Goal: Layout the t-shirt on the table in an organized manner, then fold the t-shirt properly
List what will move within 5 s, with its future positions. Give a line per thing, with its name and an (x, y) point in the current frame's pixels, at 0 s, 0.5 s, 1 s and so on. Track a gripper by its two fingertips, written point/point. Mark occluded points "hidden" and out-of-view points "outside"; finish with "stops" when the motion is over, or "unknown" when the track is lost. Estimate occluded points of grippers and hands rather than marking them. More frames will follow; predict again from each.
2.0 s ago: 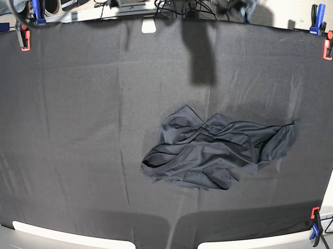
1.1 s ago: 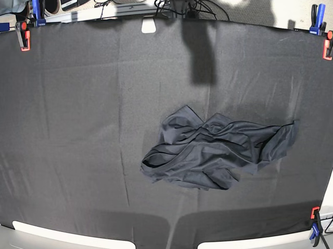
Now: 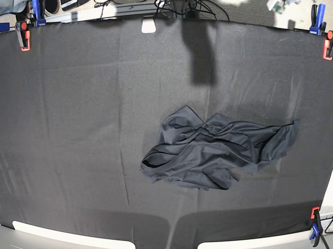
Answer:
dark grey t-shirt: (211, 148) (211, 148) (211, 148) (211, 148) (211, 148) (210, 146) (206, 141) (193, 126) (166, 108) (147, 104) (145, 104)
robot's left gripper: outside (258, 51)/(245, 44) (265, 132)/(250, 124) (274, 129)/(262, 127) (275, 132)/(262, 129) (275, 131)/(262, 129) (274, 128)/(262, 126) (274, 128)/(262, 125) (273, 126)/(261, 124) (258, 110)/(248, 110) (239, 114)/(230, 114)
robot's right gripper: outside (121, 34)/(106, 44) (133, 98)/(117, 111) (169, 116)/(159, 131) (201, 140)/(193, 154) (201, 147)/(201, 147) (173, 123)/(173, 124) (117, 88)/(116, 89) (55, 88)/(54, 88) (30, 100)/(29, 101) (34, 99)/(33, 99)

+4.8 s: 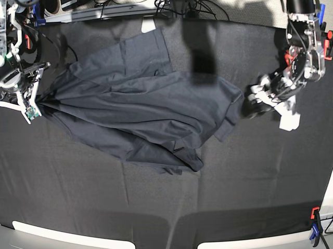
dark grey t-shirt: (146, 104) (145, 103) (145, 103) (144, 101) (148, 90) (149, 82) (150, 79) (150, 78) (149, 77) (149, 77) (150, 83)
robot's left gripper: (247, 114)/(238, 114) (235, 106)/(225, 105) (238, 111)/(232, 110) (231, 95)/(231, 95) (240, 68)/(240, 68) (246, 62)/(235, 55) (253, 50)/(241, 44) (259, 60)/(247, 56) (264, 98)/(251, 95) (253, 91)/(243, 90) (243, 85)/(233, 83)
robot's right gripper: (31, 100)/(30, 100) (34, 99)/(34, 99) (34, 99)/(33, 99) (34, 96)/(33, 97) (35, 70)/(35, 70) (31, 68)/(30, 69) (26, 71)/(25, 72) (26, 71)/(25, 72) (26, 71)/(25, 72) (29, 70)/(28, 71) (29, 70)/(28, 71)

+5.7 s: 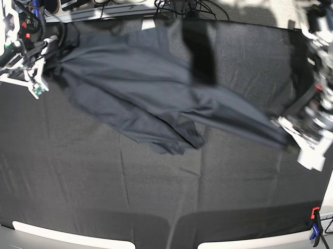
dark grey t-shirt: (152, 90) (170, 81) (159, 74) (157, 72) (156, 71) (154, 70) (154, 70) (154, 70) (154, 70) (150, 74) (131, 76)
robot's left gripper: (293, 152)/(293, 152) (298, 80)/(298, 79) (289, 61)/(289, 61) (292, 63)/(281, 58) (289, 68)/(278, 64) stops
robot's right gripper: (42, 67)/(42, 68) (40, 59)/(40, 60) (14, 70)/(14, 71) (27, 67)/(13, 80) (91, 108)/(75, 124) (172, 123)/(159, 141) (192, 123)/(182, 140) (182, 123)/(176, 132) (172, 126)/(172, 127) (120, 142)/(120, 142) (23, 149)/(23, 149)

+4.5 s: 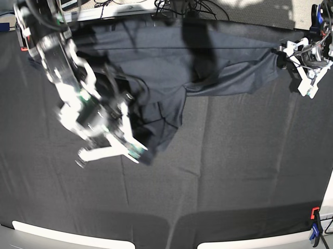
dark grey t-shirt: (150, 74) (131, 76) (138, 66) (140, 66) (143, 65) (146, 65) (149, 79) (151, 84) (150, 71) (150, 67) (150, 67)
robot's left gripper: (289, 69)/(278, 65) (289, 70)/(278, 66) (275, 104)/(262, 96) (265, 121)/(251, 114) (211, 105)/(200, 95) (211, 95)/(203, 89) (219, 158)/(219, 158) (232, 106)/(232, 106) (244, 53)/(243, 53) (252, 63)/(241, 48) (232, 103)/(219, 89)
robot's right gripper: (120, 142)/(120, 142) (23, 149)/(23, 149) (6, 117)/(5, 117) (19, 86)/(19, 86) (20, 86)/(19, 86) (20, 86)/(19, 86) (20, 87)/(20, 87) stops

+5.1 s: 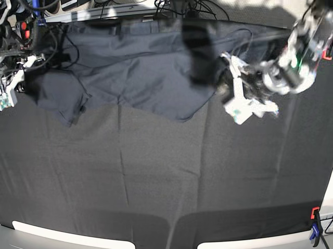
dark grey t-shirt: (150, 67) (150, 67) (150, 67) (150, 67) (153, 77) (156, 84) (152, 70) stops
robot's left gripper: (227, 100)/(215, 87) (218, 84)/(217, 83) (221, 94)/(211, 82) (231, 84)/(221, 74) (230, 124)/(230, 123) (243, 155)/(243, 154) (223, 67)/(223, 66) (235, 61)/(224, 48) (246, 99)/(232, 85) (269, 114)/(255, 107) (256, 100)/(244, 97)

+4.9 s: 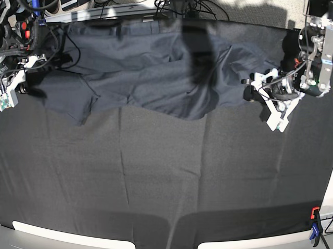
dark grey t-shirt: (152, 69) (152, 69) (157, 74) (162, 79) (164, 81) (164, 81) (164, 82) (165, 89) (165, 92) (165, 95) (164, 97)
robot's left gripper: (259, 101)/(246, 98) (245, 97)/(233, 94) (244, 102)/(243, 102) (249, 139)/(249, 139) (250, 150)/(249, 149) (250, 148)/(249, 148) (250, 148)/(249, 148) (250, 148)/(249, 148) (249, 149)/(249, 149) stops
robot's right gripper: (26, 90)/(26, 90) (26, 90)/(26, 90) (27, 93)/(27, 93) (15, 136)/(15, 136) (32, 124)/(23, 127) (74, 114)/(62, 120) (82, 107)/(80, 108) (63, 145)/(61, 146) (66, 135)/(62, 138) (65, 134)/(63, 135) (62, 146)/(60, 147)

